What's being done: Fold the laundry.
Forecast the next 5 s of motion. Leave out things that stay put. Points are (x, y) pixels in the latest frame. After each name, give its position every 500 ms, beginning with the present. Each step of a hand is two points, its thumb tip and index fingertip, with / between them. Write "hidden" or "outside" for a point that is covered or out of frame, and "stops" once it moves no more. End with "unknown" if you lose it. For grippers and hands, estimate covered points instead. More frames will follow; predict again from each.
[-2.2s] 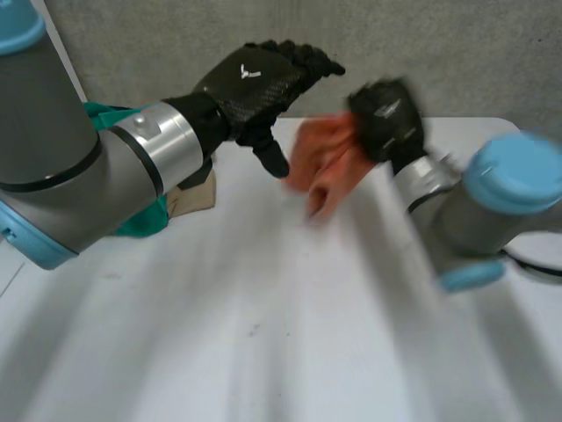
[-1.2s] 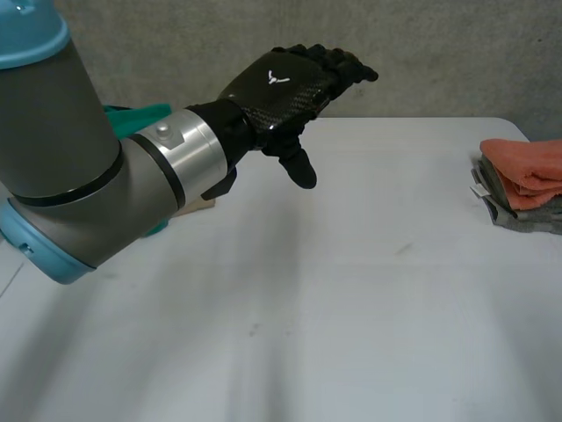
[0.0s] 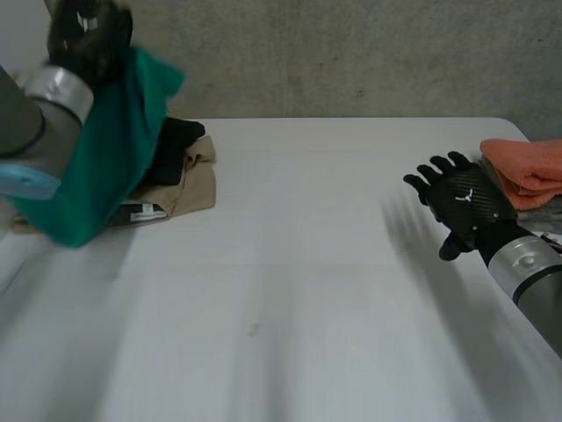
green towel: (101, 148) (258, 193) (300, 264) (311, 245) (323, 238) (323, 273) (335, 263) (334, 263) (337, 248) (335, 250) (341, 228)
left robot hand: (116, 72)/(128, 46) (264, 167)/(286, 115) (239, 265)/(271, 200) (197, 250)/(220, 202) (211, 228)/(225, 192) (220, 268)/(239, 222) (244, 339)/(270, 286) (239, 336)/(262, 305) (215, 230)/(234, 192) (209, 237)/(230, 194) (174, 208)/(192, 170)
right robot hand: (444, 255)/(407, 178) (467, 247)/(434, 165) (421, 281)/(378, 213) (388, 269)/(351, 218) (397, 237)/(378, 196) (407, 251)/(393, 218) (420, 249)/(397, 177) (456, 295)/(407, 235) (485, 230)/(451, 174) (457, 249)/(421, 205) (484, 209)/(455, 179)

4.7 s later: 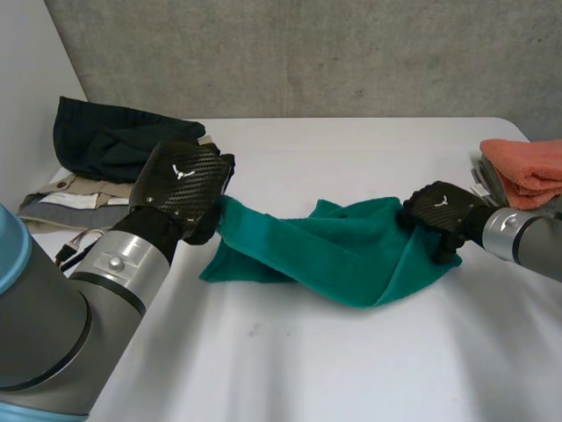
green towel: (334, 251) (346, 213) (345, 213) (334, 237) (323, 262) (326, 269) (327, 269) (332, 271) (338, 270) (330, 241) (327, 229)
left robot hand: (206, 237)/(227, 195) (152, 188)/(168, 153) (132, 206)/(149, 174) (136, 269)/(156, 238) (140, 331)/(162, 302) (138, 340)/(164, 305) (144, 341)/(171, 305) (130, 331)/(156, 295) (120, 307)/(144, 274) (157, 238)/(170, 209) (167, 214)/(179, 161)
right robot hand: (438, 258)/(403, 222) (515, 176)/(490, 150) (534, 183)/(509, 159) (514, 252)/(482, 221) (493, 320)/(456, 283) (505, 308)/(460, 260) (477, 298)/(431, 264) (504, 305)/(468, 280) (553, 297)/(529, 270) (492, 216)/(474, 186) (483, 209)/(461, 158)

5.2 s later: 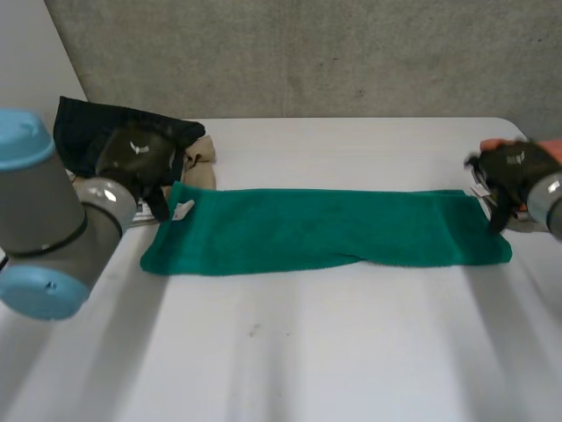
green towel: (327, 229) (327, 229) (321, 238) (317, 245) (320, 246) (316, 248) (303, 251) (298, 256) (297, 257) (296, 257) (302, 241)
left robot hand: (164, 218)/(178, 148) (176, 244)/(197, 170) (169, 239)/(192, 158) (177, 238)/(202, 156) (243, 255)/(270, 187) (239, 264)/(263, 197) (217, 232)/(240, 149) (245, 232)/(264, 152) (264, 257)/(291, 183) (291, 209)/(347, 123) (308, 231)/(373, 142)
right robot hand: (494, 229)/(467, 164) (504, 261)/(485, 236) (363, 255)/(348, 233) (270, 254)/(258, 232) (369, 271)/(352, 243) (366, 258)/(348, 230) (313, 227)/(295, 178) (330, 248)/(309, 170) (330, 295)/(302, 228) (328, 311)/(293, 238) (326, 276)/(299, 215)

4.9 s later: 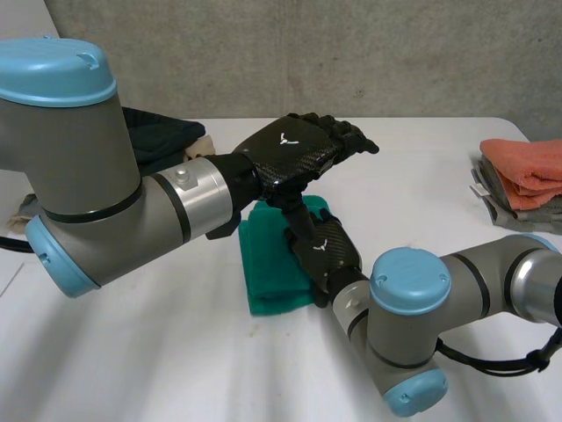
green towel: (295, 257) (332, 176) (413, 167) (494, 158) (543, 152) stops
dark navy shorts: (123, 143) (123, 143) (123, 143) (123, 143) (122, 143) (121, 143) (151, 116) (211, 171) (250, 244) (246, 244) (272, 243)
left robot hand: (308, 236)/(376, 149) (305, 210)/(364, 110) (307, 189)/(369, 79) (310, 168)/(375, 48) (269, 160)/(323, 57) (164, 171)/(183, 124) (137, 84)/(148, 62) (179, 123)/(197, 84) (208, 246)/(227, 196) (202, 302)/(215, 268) (212, 227)/(219, 175)
right robot hand: (320, 302)/(289, 236) (353, 171)/(338, 132) outside outside outside (394, 274)/(355, 197) (402, 267)/(365, 188) (416, 253)/(384, 172) (399, 255)/(372, 185) (335, 285)/(311, 246) (357, 227)/(340, 174)

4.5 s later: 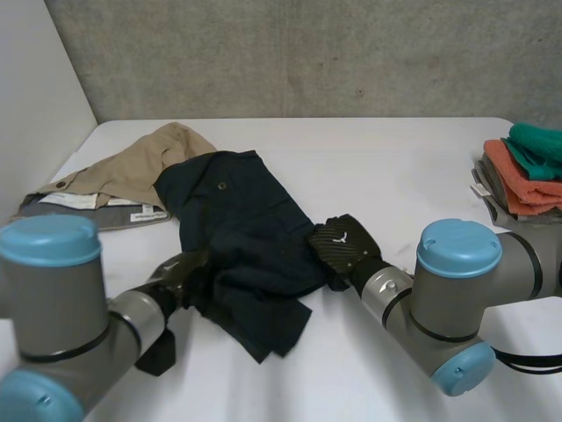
dark navy shorts: (246, 244) (272, 243) (299, 241) (308, 239) (304, 235) (298, 233) (293, 236) (291, 241) (287, 244) (282, 248) (294, 238)
left robot hand: (202, 302)/(215, 268) (212, 227)/(219, 175) (222, 153)/(222, 81) (221, 196)/(230, 124) (213, 282)/(236, 222) (212, 228)/(230, 179) (218, 233)/(235, 187) (218, 263)/(236, 216) (218, 224)/(239, 171) (228, 318)/(251, 271) (224, 288)/(243, 253)
right robot hand: (335, 285)/(311, 246) (357, 227)/(340, 174) (378, 168)/(369, 101) (401, 223)/(378, 153) (418, 316)/(378, 255) (411, 261)/(388, 219) (403, 231)/(389, 201) (396, 237)/(381, 208) (389, 239)/(373, 206) (386, 241)/(370, 206) (392, 238)/(375, 208)

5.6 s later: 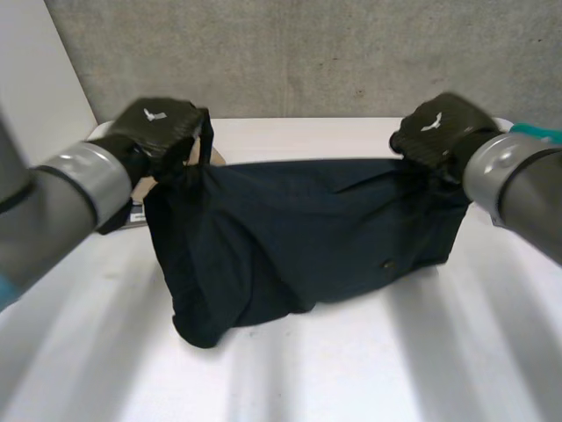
dark navy shorts: (299, 237) (299, 48) (315, 211) (318, 303) (318, 303) (315, 303) (312, 304) (315, 309) (320, 298) (327, 240) (329, 241)
left robot hand: (183, 181)/(204, 158) outside (206, 249)/(230, 218) (184, 360)/(227, 318) (233, 267)/(272, 214) (226, 267)/(250, 239) (197, 296)/(218, 269) (200, 366)/(225, 339) (208, 375)/(234, 347) (234, 186)/(253, 146) (238, 190)/(265, 110)
right robot hand: (425, 182)/(398, 151) outside (406, 253)/(386, 220) (458, 364)/(416, 326) (443, 352)/(408, 315) (437, 353)/(402, 315) (433, 358)/(396, 319) (456, 379)/(420, 340) (464, 360)/(432, 322) (427, 226)/(408, 191) (436, 281)/(416, 220)

